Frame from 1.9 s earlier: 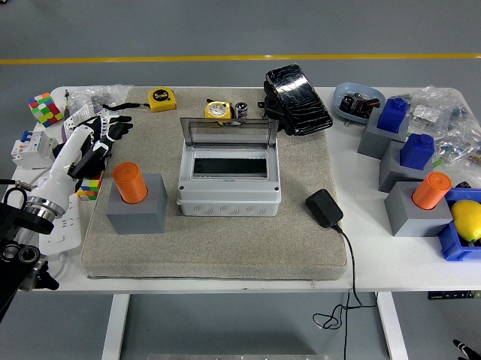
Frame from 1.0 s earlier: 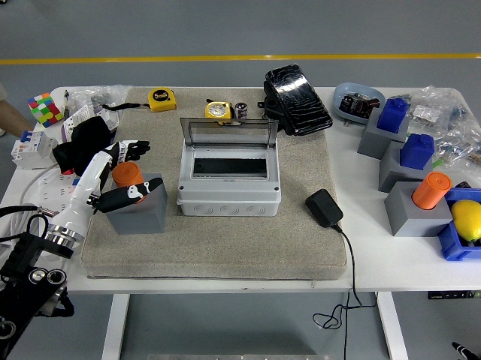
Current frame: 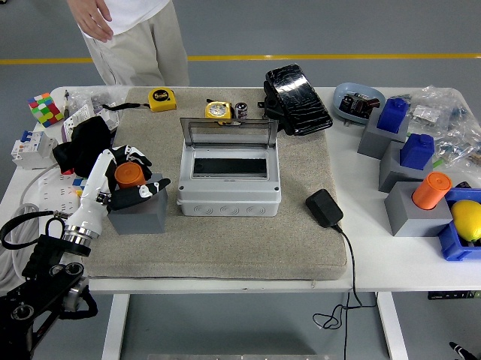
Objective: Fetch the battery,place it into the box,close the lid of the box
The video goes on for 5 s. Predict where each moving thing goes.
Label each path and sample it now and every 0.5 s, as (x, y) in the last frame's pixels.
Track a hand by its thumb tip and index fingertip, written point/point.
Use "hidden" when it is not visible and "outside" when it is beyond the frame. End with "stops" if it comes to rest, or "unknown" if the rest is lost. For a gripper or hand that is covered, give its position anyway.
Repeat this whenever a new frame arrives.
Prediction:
orange cylindrical battery: (132, 182) (145, 177) (181, 159) (212, 164) (223, 163) (228, 166) (229, 166) (229, 166) (224, 172) (233, 169) (244, 166)
left robot hand: (169, 181)/(150, 164) (185, 171)/(165, 169) (226, 169)/(205, 153) (251, 184)/(244, 157) (262, 183)/(257, 152) (277, 188)/(268, 158) (278, 189)/(269, 162) (274, 187)/(268, 159) (276, 188)/(276, 150) (282, 177)/(285, 127) (283, 151)/(282, 98)
human hand on the left: (110, 20)/(112, 34) (224, 104)/(229, 112) (239, 117)/(237, 134) stops
human hand on the right: outside (248, 15)/(251, 19) (302, 36)/(305, 41) (320, 50)/(322, 55) (316, 47)/(319, 52) (315, 46)/(317, 51) (313, 43)/(316, 49) stops

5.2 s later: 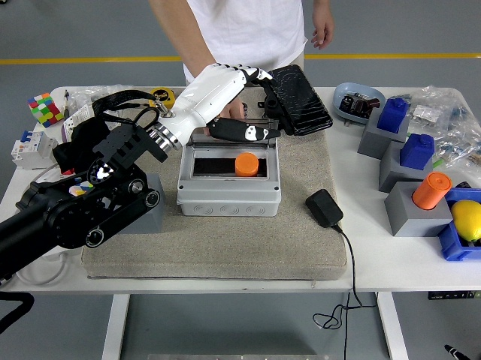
transparent hinged box lid: (229, 133) (229, 133) (229, 139) (230, 152) (229, 159) stops
left robot hand: (280, 133)/(275, 83) (258, 145)/(247, 106) (253, 162)/(243, 129) (255, 171)/(245, 139) (241, 151)/(231, 121) (194, 108)/(181, 85) (141, 79)/(126, 63) (117, 65)/(103, 51) (116, 65)/(102, 51) (116, 67)/(102, 52) (120, 65)/(106, 51)
right robot hand: (451, 358)/(445, 346) (452, 358)/(446, 346) (452, 358)/(446, 346) (452, 358)/(446, 346) (452, 358)/(446, 346) (454, 358)/(448, 345) (457, 357)/(451, 341) (459, 355)/(453, 338) (461, 355)/(455, 339) (464, 355)/(458, 338) (465, 352)/(459, 335)
human hand on the left: (242, 120)/(238, 138) (242, 120)/(238, 138) (242, 120)/(238, 136) (243, 120)/(239, 137) (219, 87)/(212, 104) (183, 38)/(174, 53) outside outside outside outside outside
human hand on the right: (312, 41)/(315, 47) (311, 40)/(314, 46) (312, 41)/(315, 47) (310, 40)/(313, 45) (305, 48)/(308, 54) (239, 57)/(240, 64) (150, 51)/(146, 58) outside outside outside outside

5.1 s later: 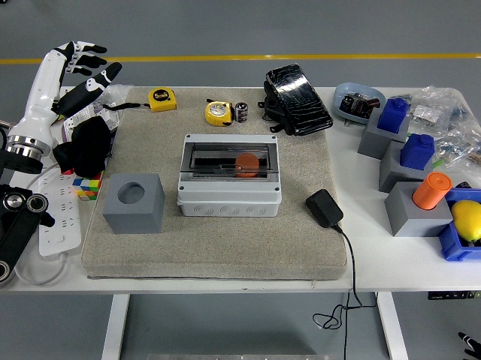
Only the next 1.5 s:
left robot hand: (120, 65)/(107, 50) (122, 65)/(108, 49) (130, 67)/(116, 52) (139, 70)/(126, 54)

